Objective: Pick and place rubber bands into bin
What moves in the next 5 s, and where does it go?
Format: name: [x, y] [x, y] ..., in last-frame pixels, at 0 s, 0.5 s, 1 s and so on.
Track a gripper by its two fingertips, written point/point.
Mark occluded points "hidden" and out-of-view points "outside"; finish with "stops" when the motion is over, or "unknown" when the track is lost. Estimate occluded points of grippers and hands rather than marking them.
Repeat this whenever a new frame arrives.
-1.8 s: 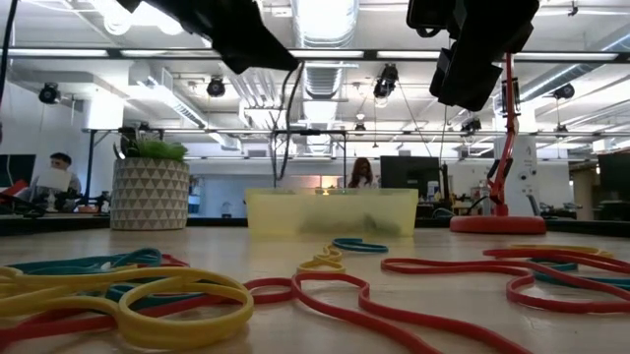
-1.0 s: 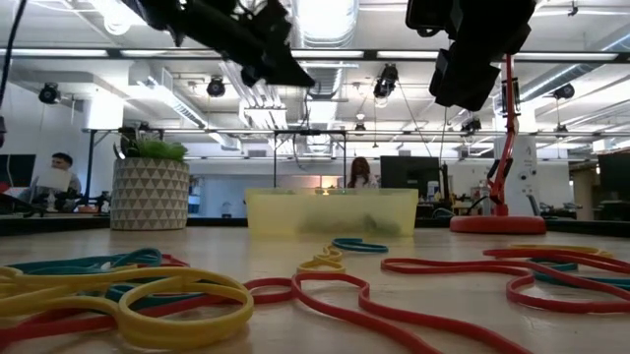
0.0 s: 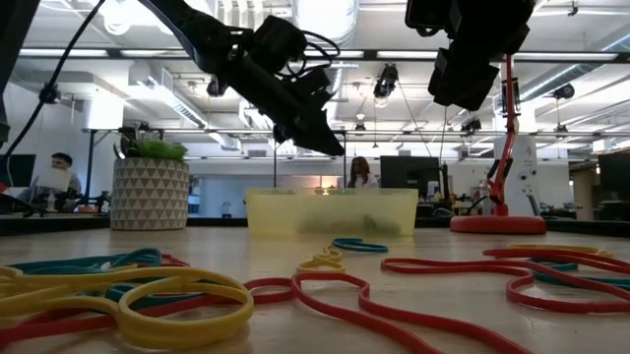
yellow rubber band: [561, 251] [561, 251] [561, 251] [561, 251] [561, 251] [561, 251] [560, 250] [556, 247] [553, 245] [502, 203] [451, 162]
robot's left gripper: [334, 150]/[337, 149] [320, 117]/[323, 112] [278, 57]/[278, 48] [257, 68]/[258, 58] [260, 63]/[261, 52] stops
robot's right gripper: [445, 90]/[440, 105] [502, 155]/[495, 161] [549, 208]/[548, 213] [543, 222]/[548, 227] [550, 254]/[559, 256] [586, 272]/[595, 270] [589, 273]/[595, 270] [579, 270]/[581, 268] [566, 256]/[566, 256] [517, 187]/[517, 187] [452, 121]/[452, 121]

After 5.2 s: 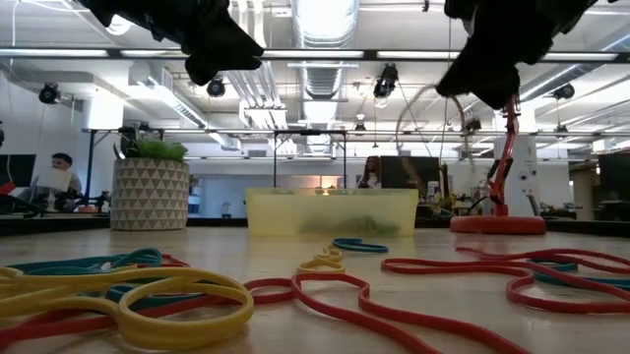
yellow rubber band: [430, 146] [396, 88] [365, 106] [349, 152] [326, 184] [328, 223] stops
robot's left gripper: [260, 64]/[261, 54] [259, 66]/[261, 55] [262, 61]/[264, 50] [264, 62]/[266, 51] [263, 64]/[265, 52] [263, 66]/[265, 55] [250, 112]/[248, 99] [263, 132]/[261, 121] [255, 113]/[252, 101] [250, 108]/[246, 96] [243, 109]/[240, 97]
robot's right gripper: [438, 96]/[438, 96] [392, 41]/[392, 41] [370, 76]/[370, 76] [354, 116]/[354, 116] [326, 152]/[327, 152] [329, 154]/[332, 155] [379, 153]/[379, 165] [367, 181]/[372, 192] [349, 212]/[357, 218] [340, 244]/[348, 246] [359, 257]/[367, 257]

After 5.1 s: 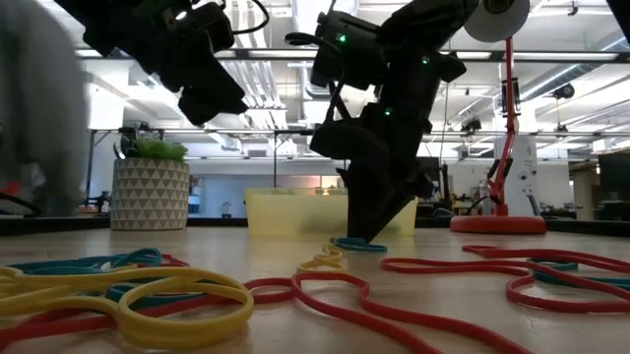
teal rubber band: [358, 245] [357, 244] [353, 226] [341, 186] [329, 146] [350, 163] [360, 212] [361, 223] stops
robot's left gripper: [245, 108]/[242, 96] [250, 102]/[247, 89] [251, 103]/[249, 91] [252, 102]/[250, 90] [256, 96]/[254, 84] [256, 96]/[254, 83] [257, 96]/[256, 83] [251, 99]/[248, 86] [192, 124]/[178, 110] [262, 136]/[250, 132] [319, 191]/[314, 190]
robot's right gripper: [363, 259]/[368, 258] [369, 262]/[370, 262] [351, 201]/[351, 201] [335, 113]/[335, 113] [328, 89]/[328, 89] [353, 129]/[353, 129] [358, 144]/[360, 144] [355, 137]/[359, 146] [422, 163]/[420, 173] [475, 166]/[470, 178] [481, 115]/[480, 127]

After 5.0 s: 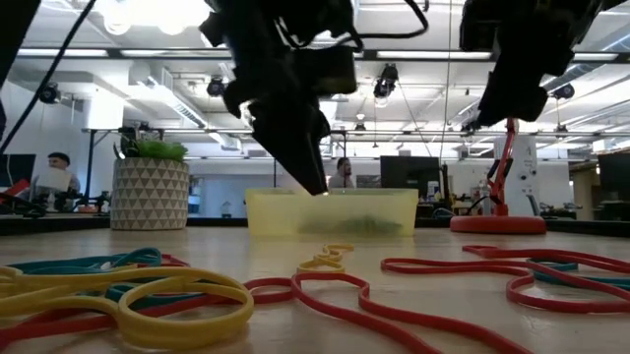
yellow rubber band: [325, 260] [325, 260] [325, 260] [325, 260] [321, 259] [315, 252] [309, 222] [324, 205] [333, 217] [334, 234] [335, 241]
robot's left gripper: [319, 191]/[314, 190] [322, 222]/[319, 223] [334, 228]/[332, 230] [327, 245]/[326, 248] [305, 255]/[305, 256] [287, 244]/[287, 244] [307, 166]/[307, 166] [322, 94]/[322, 94] [319, 71]/[319, 71] [317, 202]/[316, 202] [343, 208]/[338, 213]
robot's right gripper: [481, 115]/[480, 127] [510, 122]/[509, 132] [505, 120]/[504, 130] [504, 120]/[503, 129] [500, 121]/[499, 129] [498, 119]/[498, 126] [499, 120]/[498, 127] [498, 119]/[497, 126] [495, 116]/[495, 123] [493, 115]/[493, 121] [491, 123]/[491, 129]

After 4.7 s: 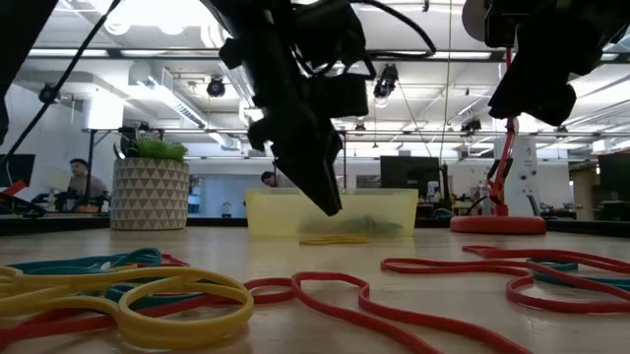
yellow rubber band: [335, 241] [335, 241] [335, 241] [335, 241] [335, 242] [336, 242] [338, 241] [344, 221] [347, 170] [332, 172] [329, 199]
robot's left gripper: [332, 203]/[329, 204] [349, 207]/[342, 213] [349, 227]/[340, 233] [341, 254]/[334, 256] [329, 265]/[320, 267] [330, 267]/[327, 268] [347, 243]/[347, 243] [358, 204]/[358, 204] [366, 125]/[366, 125] [337, 128]/[337, 128] [324, 149]/[326, 149]
robot's right gripper: [491, 112]/[491, 118] [487, 132]/[487, 137] [482, 133]/[482, 139] [481, 134]/[481, 139] [481, 134]/[481, 139] [482, 133]/[482, 139] [487, 132]/[487, 137] stops

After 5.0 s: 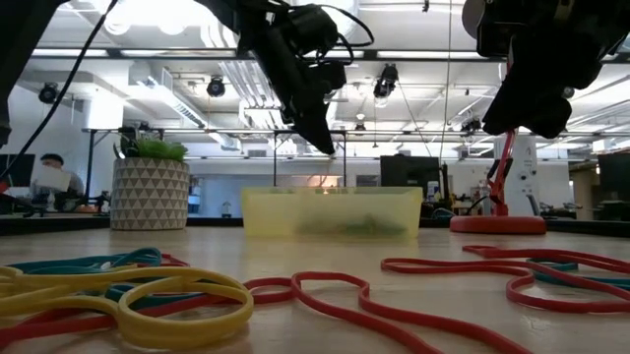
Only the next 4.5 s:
yellow rubber band: [329, 199] [331, 215] [332, 225] stops
red rubber band: [549, 257] [549, 257] [549, 257] [549, 257] [551, 256] [556, 254] [561, 252] [513, 170] [407, 81] [376, 139]
robot's left gripper: [324, 149]/[326, 149] [306, 123]/[309, 117] [258, 51]/[256, 34] [238, 55]/[238, 34] [244, 51]/[243, 29] [244, 51]/[244, 29] [244, 53]/[244, 32] [249, 46]/[249, 24] [256, 32]/[255, 9] [258, 26]/[258, 3]
robot's right gripper: [486, 128]/[485, 134] [508, 130]/[506, 136] [525, 179]/[513, 183] [518, 233]/[483, 231] [531, 273]/[494, 269] [527, 272]/[511, 271] [519, 249]/[519, 249] [469, 121]/[469, 121] [383, 37]/[383, 37] [361, 101]/[361, 101]

